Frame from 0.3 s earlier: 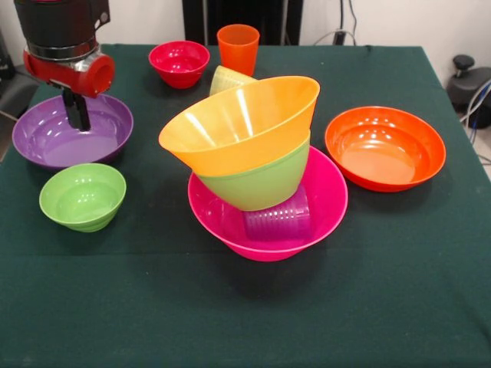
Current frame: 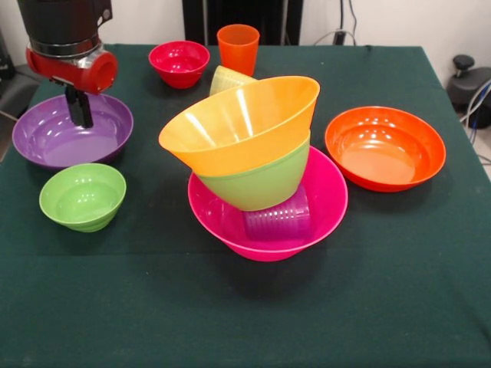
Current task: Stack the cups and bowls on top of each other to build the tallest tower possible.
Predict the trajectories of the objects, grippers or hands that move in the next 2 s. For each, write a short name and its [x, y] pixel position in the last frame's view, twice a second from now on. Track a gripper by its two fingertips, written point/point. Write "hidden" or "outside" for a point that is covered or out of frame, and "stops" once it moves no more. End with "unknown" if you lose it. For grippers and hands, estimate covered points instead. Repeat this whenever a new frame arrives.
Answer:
robot gripper: [77, 124]/[87, 127] [87, 121]/[112, 129] [91, 119]/[126, 130] [95, 120]/[129, 132] [100, 123]/[134, 134]

